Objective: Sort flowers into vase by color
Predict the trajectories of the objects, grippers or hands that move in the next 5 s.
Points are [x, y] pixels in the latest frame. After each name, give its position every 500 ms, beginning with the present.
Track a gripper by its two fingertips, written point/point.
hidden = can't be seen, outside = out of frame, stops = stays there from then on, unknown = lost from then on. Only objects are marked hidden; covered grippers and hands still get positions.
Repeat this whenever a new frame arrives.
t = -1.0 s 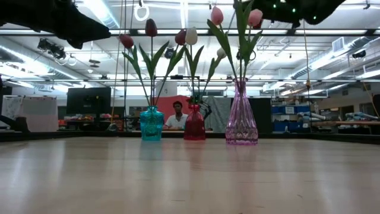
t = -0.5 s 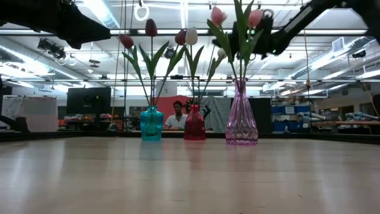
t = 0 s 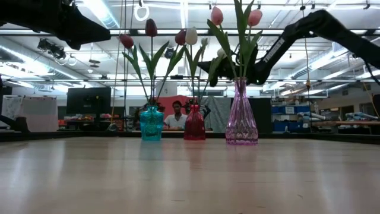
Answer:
white tulip with green leaves: [200, 69] [198, 68] [197, 69] [195, 70] [194, 71] [196, 78] [198, 85] [200, 92] stops
white tulip with green leaves: [207, 85] [207, 83] [211, 81] stops
robot's left gripper: [110, 37]/[110, 34] [110, 39]/[109, 36] [110, 40]/[109, 36] [110, 40]/[109, 36] [110, 41]/[109, 37] [110, 41]/[109, 38] [110, 41]/[109, 38] [110, 41]/[109, 38] [110, 42]/[109, 39] [109, 30]/[110, 26] [104, 23]/[104, 18]
robot's right gripper: [199, 61]/[198, 61] [193, 59]/[192, 60] [193, 63]/[193, 63] [194, 63]/[193, 63] [191, 64]/[190, 65] [193, 75]/[192, 75] [195, 80]/[193, 81] [202, 80]/[197, 85] [213, 78]/[208, 82] [223, 34]/[221, 37] outside/[223, 0]

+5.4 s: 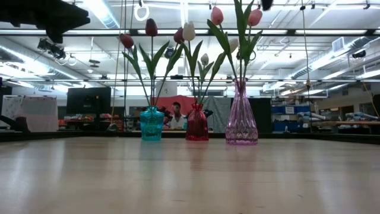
robot's left gripper: [90, 21]/[89, 15] [91, 22]/[89, 17] [94, 32]/[91, 25] [96, 37]/[93, 31] [96, 45]/[93, 40] [95, 49]/[92, 45] stops
robot's right gripper: outside [257, 3]/[257, 11] [268, 18]/[267, 25] [279, 40]/[277, 46] [277, 70]/[276, 73] stops

